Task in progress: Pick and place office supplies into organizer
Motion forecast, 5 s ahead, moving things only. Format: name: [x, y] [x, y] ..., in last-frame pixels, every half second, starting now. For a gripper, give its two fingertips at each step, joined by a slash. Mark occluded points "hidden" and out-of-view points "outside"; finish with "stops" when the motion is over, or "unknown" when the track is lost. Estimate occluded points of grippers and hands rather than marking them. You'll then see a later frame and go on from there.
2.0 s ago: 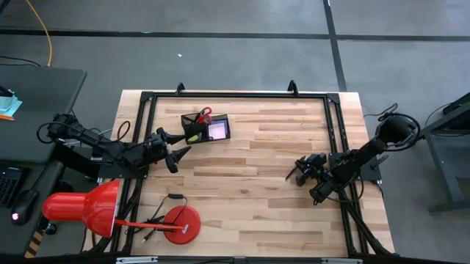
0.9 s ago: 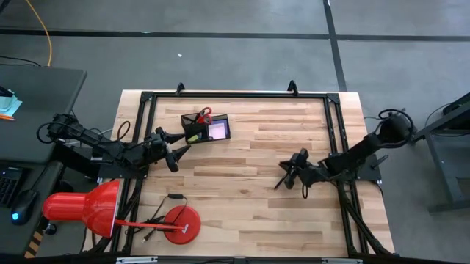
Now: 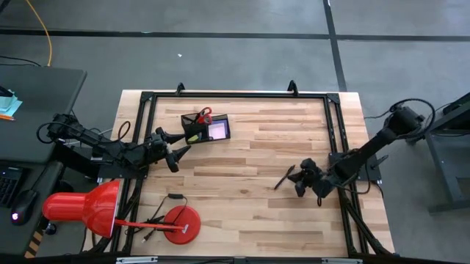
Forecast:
black pen: [284, 177] [284, 177] [283, 178] [280, 178] [279, 177] [277, 179] [274, 182] [269, 181] stops
robot's right gripper: [287, 177]/[287, 177] [294, 170]/[294, 170] [291, 164]/[291, 164] [281, 161]/[281, 161] [274, 158]/[274, 158] [276, 164]/[276, 164] [263, 171]/[263, 171] [266, 182]/[266, 182] [272, 195]/[273, 193] [267, 190]/[269, 189] [263, 175]/[267, 171]

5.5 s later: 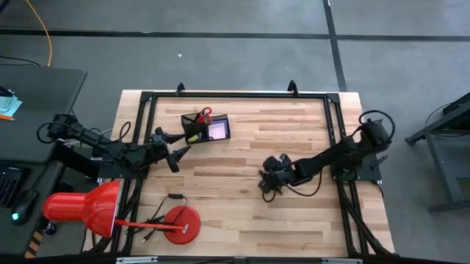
black pen: [269, 181] [269, 181] [266, 180] [256, 174] [239, 172] [239, 172] [239, 172] [239, 171] [235, 170] [228, 168] [219, 165]
robot's left gripper: [186, 136]/[191, 146] [186, 136]/[191, 146] [186, 136]/[191, 146] [186, 136]/[191, 146] [186, 136]/[191, 147] [186, 136]/[191, 147] [186, 136]/[191, 147] [187, 139]/[192, 150] [189, 141]/[192, 152] [189, 143]/[192, 153] [192, 150]/[192, 161]
robot's right gripper: [260, 174]/[264, 168] [259, 174]/[262, 169] [254, 173]/[255, 172] [244, 165]/[244, 165] [233, 164]/[233, 163] [240, 178]/[242, 172] [247, 177]/[249, 171] [247, 176]/[248, 171] [244, 174]/[244, 172] [233, 174]/[234, 172] [228, 170]/[228, 169]

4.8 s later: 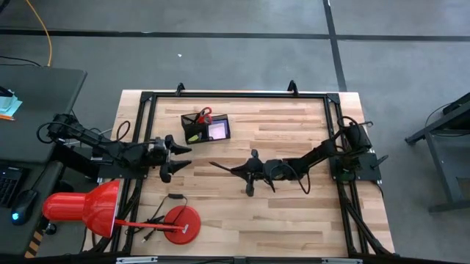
black pen: [223, 167] [211, 158] [206, 158] [206, 159] [205, 159] [205, 159] [204, 155] [198, 143] [193, 132] [188, 121] [186, 113]
robot's left gripper: [192, 150]/[191, 161] [194, 150]/[195, 161] [195, 150]/[196, 161] [196, 151]/[196, 159] [196, 152]/[196, 157] [196, 154]/[196, 155] [195, 152]/[195, 153] [193, 143]/[193, 144] [190, 130]/[191, 130] [180, 119]/[181, 120] [183, 114]/[184, 115]
robot's right gripper: [231, 172]/[231, 171] [220, 164]/[220, 163] [216, 162]/[216, 162] [214, 163]/[214, 162] [214, 164]/[214, 163] [214, 164]/[214, 164] [214, 163]/[215, 158] [223, 164]/[226, 158] [234, 170]/[237, 164] [235, 174]/[238, 168] [235, 174]/[238, 168]

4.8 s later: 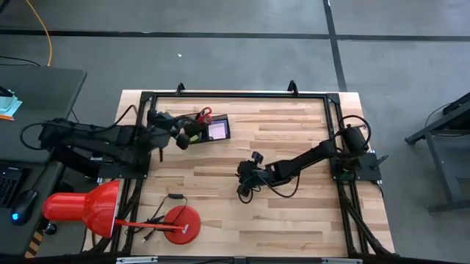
black pen: [187, 117] [185, 108] [198, 108] [195, 113] [197, 119] stops
robot's left gripper: [184, 118]/[184, 118] [184, 114]/[184, 114] [190, 118]/[192, 119] [193, 116]/[201, 125] [200, 161]/[199, 179] [190, 164]/[190, 182] [187, 159]/[187, 177] [180, 150]/[180, 168] [181, 141]/[183, 158] [184, 150]/[181, 167] [186, 153]/[183, 170]
robot's right gripper: [235, 174]/[238, 168] [235, 174]/[238, 168] [235, 174]/[238, 168] [236, 173]/[239, 167] [230, 189]/[231, 182] [246, 182]/[246, 175] [266, 165]/[266, 158] [274, 160]/[274, 152] stops

